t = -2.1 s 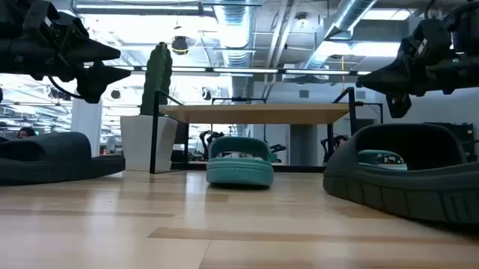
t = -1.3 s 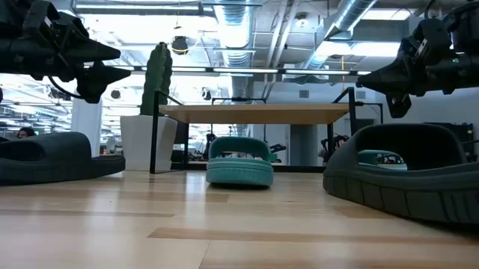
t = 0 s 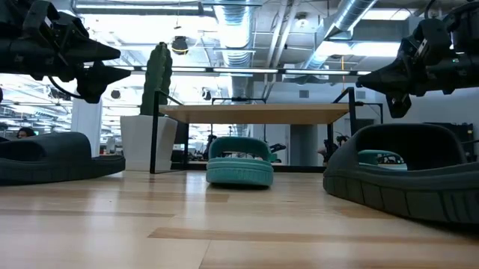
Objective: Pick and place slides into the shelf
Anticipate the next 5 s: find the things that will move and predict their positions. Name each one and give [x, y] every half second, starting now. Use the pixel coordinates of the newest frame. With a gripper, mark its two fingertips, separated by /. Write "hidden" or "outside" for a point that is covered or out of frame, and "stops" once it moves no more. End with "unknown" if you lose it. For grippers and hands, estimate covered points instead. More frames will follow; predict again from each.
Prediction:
robot's left gripper: [130, 74]/[122, 58] [130, 75]/[122, 58] [130, 75]/[122, 58] [130, 74]/[122, 58] [129, 70]/[120, 51] outside outside [99, 52]/[83, 23] [113, 14]/outside [92, 50]/[81, 21] [51, 64]/[23, 27]

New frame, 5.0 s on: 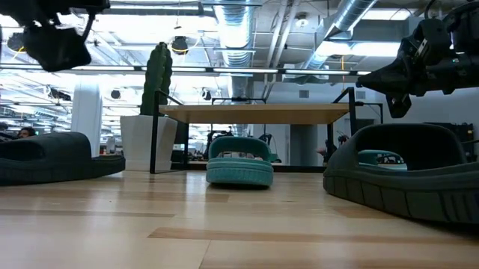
black slide sandal: [49, 159] [49, 159] [49, 159] [48, 159] [46, 158] [43, 158] [36, 159] [41, 130] [120, 66] [198, 2] [203, 18]
robot's left gripper: [51, 64]/[23, 27] [15, 121]/outside outside outside outside outside outside outside outside outside outside

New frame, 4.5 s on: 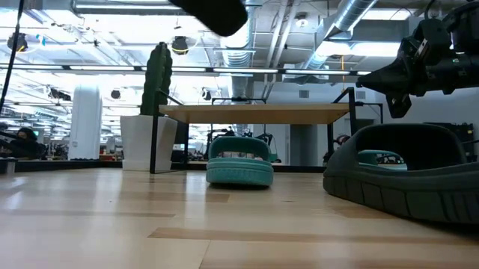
black slide sandal: [198, 2] [203, 18] [208, 35] [200, 63] [201, 61] [202, 61] [204, 60] [201, 68] [195, 81] [189, 94] [189, 95]
robot's left gripper: outside outside [198, 20]/[198, 20] [195, 48]/[195, 48] [190, 44]/[190, 44] [188, 40]/[188, 40] [190, 42]/[190, 42] [193, 46]/[193, 46] [186, 71]/[186, 71] [181, 89]/[181, 89] [181, 90]/[181, 90]

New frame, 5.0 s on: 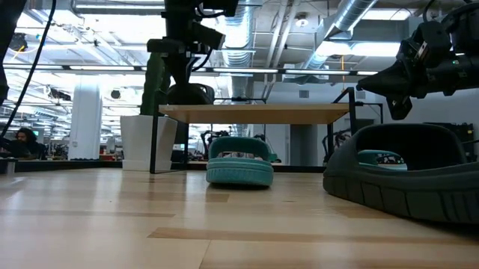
robot's left gripper: [181, 90]/[181, 90] [179, 91]/[177, 91] [179, 90]/[174, 91] [153, 78]/[145, 76] outside outside outside outside outside outside outside
robot's right gripper: [357, 85]/[357, 85] [357, 85]/[357, 85] [357, 85]/[357, 85] [357, 85]/[357, 85] [357, 86]/[357, 86] [357, 86]/[357, 86] [357, 86]/[357, 86] [356, 88]/[356, 88] [354, 90]/[354, 90] [359, 66]/[359, 66] outside

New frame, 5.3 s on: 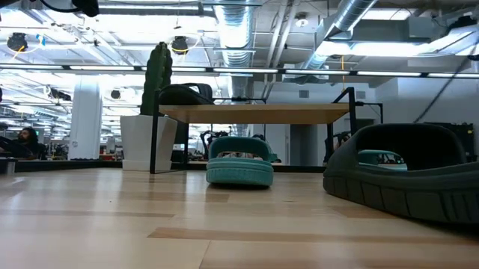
robot's right gripper: outside outside [341, 7]/[341, 7] [365, 78]/[365, 78] [475, 123]/[475, 123] outside outside outside outside outside outside

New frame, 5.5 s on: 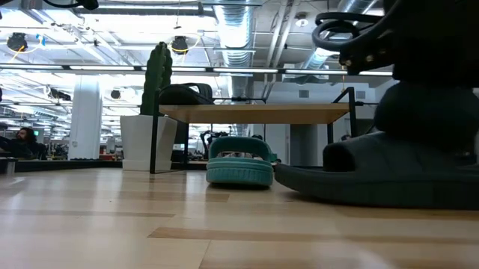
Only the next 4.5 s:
black slide sandal: [404, 172] [403, 172] [401, 171] [398, 172] [384, 172] [382, 173] stops
robot's right gripper: [415, 145]/[415, 145] outside outside outside outside outside [477, 98]/[477, 98] [439, 137]/[447, 137] [405, 157]/[428, 150] [408, 169]/[430, 162]

